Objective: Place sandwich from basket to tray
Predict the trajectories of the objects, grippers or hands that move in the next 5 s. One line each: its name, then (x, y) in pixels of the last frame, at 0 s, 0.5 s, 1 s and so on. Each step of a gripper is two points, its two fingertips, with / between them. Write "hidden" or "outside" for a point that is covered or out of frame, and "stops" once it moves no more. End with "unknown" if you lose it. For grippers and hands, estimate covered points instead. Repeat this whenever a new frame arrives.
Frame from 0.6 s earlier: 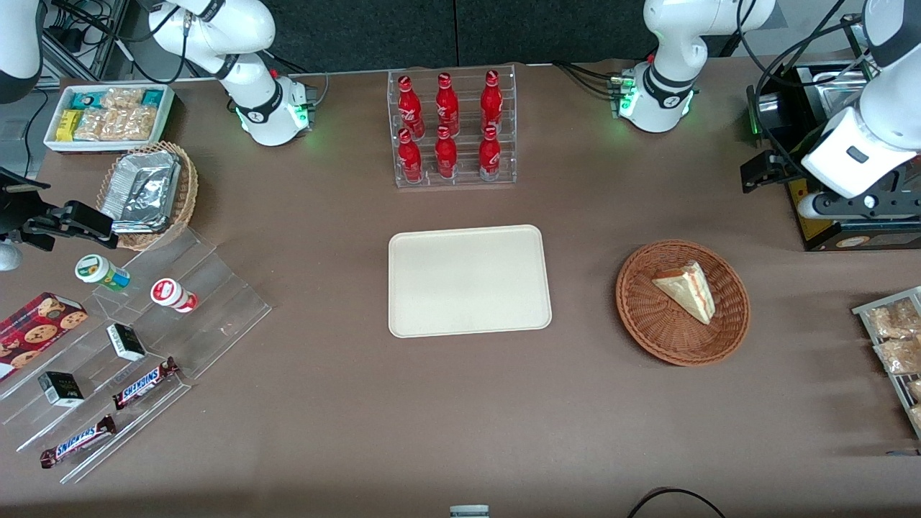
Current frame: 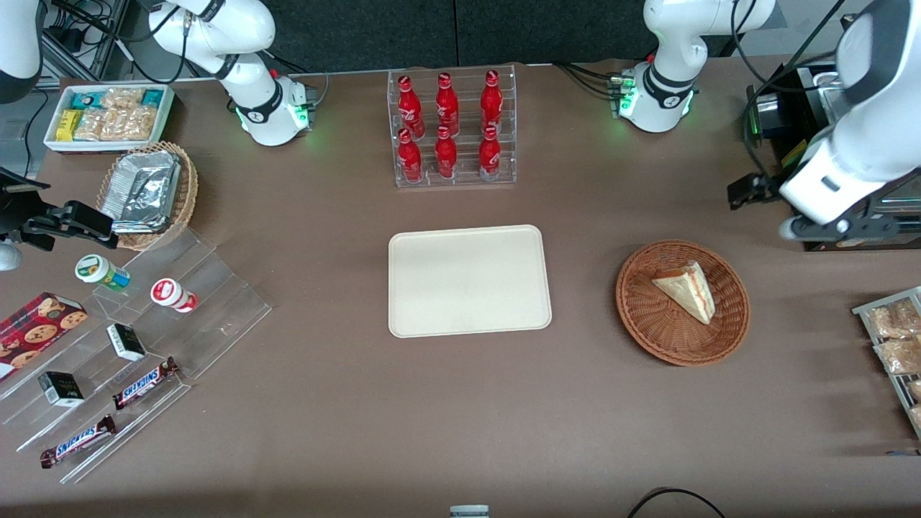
triangular sandwich: (688, 291) (688, 291) (688, 291) (688, 291) (688, 291) (688, 291) (681, 291) (640, 291) (585, 291) (520, 287) (478, 281)
gripper: (734, 204)/(790, 204) (719, 244)/(767, 242) (710, 271)/(746, 253) (701, 285)/(730, 260) (688, 290)/(715, 265) (679, 290)/(700, 268) (678, 281)/(685, 274) (666, 280)/(672, 276) (588, 267)/(594, 265) (507, 269)/(514, 269) (472, 260)/(478, 260)

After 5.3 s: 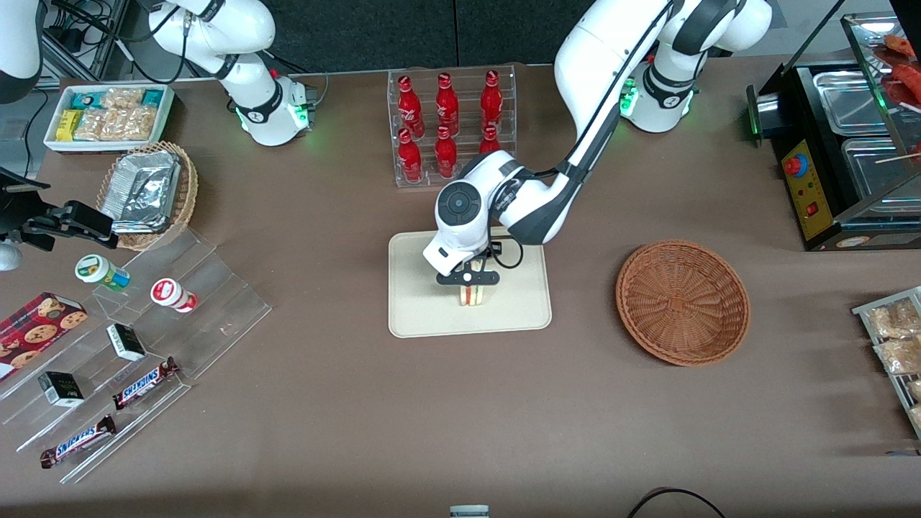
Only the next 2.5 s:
gripper: (470, 259)/(476, 259) (465, 260)/(482, 259) (449, 265)/(488, 263) (486, 273)/(528, 277) (561, 287)/(608, 292) (657, 284)/(707, 292)

